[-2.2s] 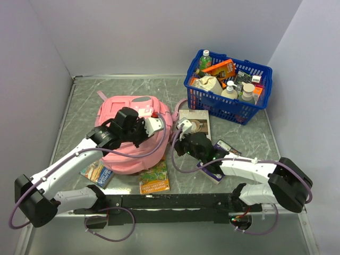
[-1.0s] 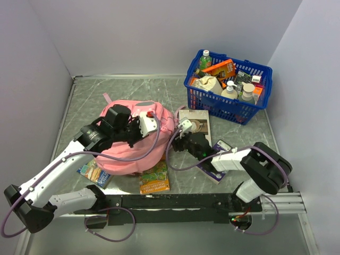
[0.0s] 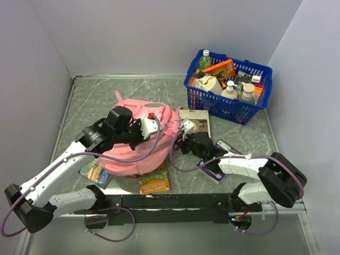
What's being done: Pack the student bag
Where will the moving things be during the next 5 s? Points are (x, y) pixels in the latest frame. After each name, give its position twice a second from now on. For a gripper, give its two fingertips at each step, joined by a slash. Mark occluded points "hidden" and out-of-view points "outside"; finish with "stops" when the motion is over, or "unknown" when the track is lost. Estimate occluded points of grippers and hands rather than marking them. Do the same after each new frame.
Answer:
pink backpack: (139, 137) (142, 138) (143, 138) (142, 139) (141, 140) (141, 140) (142, 139) (138, 137) (125, 136) (131, 135) (141, 135)
white book with coffee cup photo: (195, 128) (202, 131) (205, 132) stops
blue illustrated book: (99, 168) (99, 168) (98, 168) (95, 167) (92, 167) (92, 167) (94, 168) (93, 168) (93, 167) (94, 168) (96, 168)
purple book: (219, 161) (225, 163) stops
robot's left gripper: (149, 138)/(149, 138) (149, 144)/(149, 144) (149, 144)/(149, 144) (148, 143)/(148, 143) (127, 121)/(134, 139) (115, 140)/(112, 158) (123, 156)/(123, 156) (118, 135)/(118, 135) (106, 139)/(106, 139) (118, 143)/(118, 143) (123, 144)/(123, 144)
robot's right gripper: (175, 141)/(175, 141) (175, 152)/(175, 152) (170, 158)/(170, 158) (165, 158)/(165, 158) (160, 162)/(160, 162) (168, 157)/(168, 157) (168, 158)/(168, 158) (157, 139)/(157, 139) (149, 133)/(149, 133) (165, 148)/(165, 148) (168, 152)/(168, 152)

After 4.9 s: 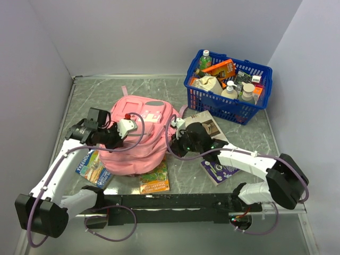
robot's left gripper: (122, 144)/(122, 144) (126, 146)/(126, 146) (127, 141)/(127, 141) (127, 146)/(127, 146) (126, 146)/(126, 146) (126, 146)/(126, 146) (126, 147)/(126, 147) (126, 147)/(126, 147) (126, 147)/(126, 147) (127, 148)/(127, 148) (132, 146)/(132, 146)
robot's right gripper: (168, 150)/(168, 150) (170, 160)/(170, 160) (174, 164)/(184, 156) (170, 147)/(177, 141) (166, 144)/(172, 138) (171, 148)/(177, 142) (170, 150)/(175, 145) (169, 146)/(171, 145) (170, 149)/(171, 148) (165, 157)/(166, 156) (154, 164)/(155, 162)

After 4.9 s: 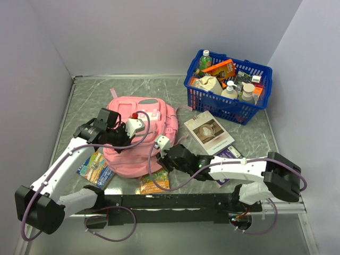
pink backpack: (140, 136) (142, 134) (144, 132) (135, 134) (136, 131) (142, 128) (145, 127) (146, 128) stops
robot's left gripper: (130, 147)/(130, 147) (135, 144)/(135, 144) (139, 137)/(139, 137) (135, 126)/(135, 126) (150, 132)/(150, 132) (159, 133)/(159, 133) (160, 134)/(160, 134) (159, 133)/(159, 133) (159, 134)/(159, 134) (154, 126)/(164, 134) (135, 135)/(137, 152)
robot's right gripper: (157, 161)/(159, 160) (152, 166)/(153, 164) (151, 162)/(152, 160) (160, 138)/(161, 136) (171, 139)/(173, 138) (172, 146)/(174, 145) (169, 149)/(171, 147) (163, 150)/(165, 149) (161, 155)/(162, 153) (167, 154)/(168, 153) (170, 156)/(171, 155)

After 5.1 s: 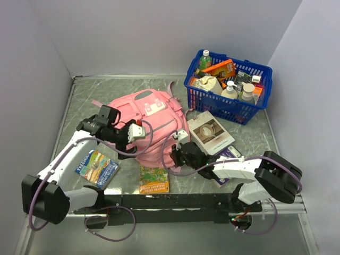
pink backpack: (149, 127) (148, 127) (146, 124) (143, 124) (141, 126) (139, 126) (136, 126) (134, 127) (136, 128) (138, 131) (138, 132)
robot's left gripper: (135, 138)/(136, 156) (137, 141)/(133, 157) (137, 141)/(137, 141) (136, 132)/(136, 133) (136, 139)/(136, 140) stops
robot's right gripper: (171, 155)/(172, 154) (172, 154)/(172, 154) (173, 152)/(174, 152) (175, 144)/(180, 141) (176, 149)/(182, 145) (173, 145)/(180, 142) (174, 143)/(180, 139) (174, 140)/(174, 139) (175, 138)/(175, 138) (170, 147)/(170, 147) (176, 154)/(176, 154)

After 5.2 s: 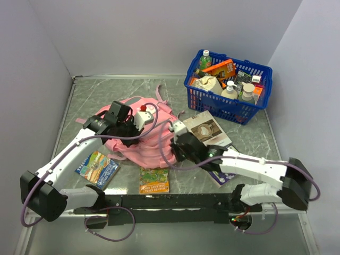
pink backpack: (138, 132) (140, 130) (143, 128) (146, 130) (148, 135) (146, 134) (144, 134) (143, 133) stops
robot's left gripper: (137, 141)/(138, 141) (135, 140)/(135, 141) (140, 128)/(140, 129) (144, 137)/(144, 138) (153, 138)/(158, 153) (154, 124)/(156, 142) (161, 120)/(164, 135) (166, 125)/(173, 139) (165, 122)/(170, 131) (167, 127)/(167, 127) (165, 122)/(165, 122)
robot's right gripper: (171, 151)/(171, 151) (161, 153)/(161, 153) (170, 145)/(170, 145) (186, 138)/(186, 138) (185, 144)/(185, 144) (184, 142)/(184, 142) (183, 141)/(183, 141) (184, 142)/(184, 142) (182, 142)/(182, 142) (180, 144)/(180, 144) (171, 150)/(171, 150)

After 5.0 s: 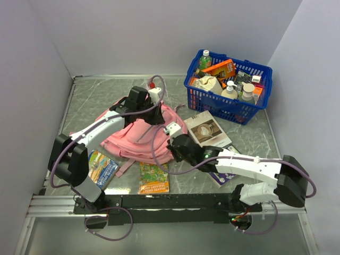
pink backpack: (142, 131) (147, 126) (148, 123) (144, 124) (140, 126) (138, 123) (135, 120) (132, 119) (130, 118) stops
orange and green book: (154, 172) (154, 172) (154, 172) (154, 172) (154, 172) (150, 173) (144, 175) (149, 175) (163, 171) (178, 166) (186, 161)
robot's left gripper: (165, 122)/(165, 122) (165, 115)/(165, 115) (166, 110)/(166, 110) (162, 108)/(162, 108) (151, 111)/(151, 111) (145, 103)/(145, 103) (144, 107)/(144, 107) (143, 108)/(143, 108) (129, 101)/(130, 102) (149, 129)/(150, 132) (157, 135)/(157, 139)
robot's right gripper: (171, 150)/(171, 150) (158, 158)/(158, 158) (143, 157)/(143, 157) (128, 158)/(132, 153) (153, 162)/(167, 150) (164, 182)/(176, 172) (157, 172)/(158, 172) (161, 172)/(161, 172) (177, 170)/(177, 170) (189, 166)/(189, 166) (192, 145)/(192, 145)

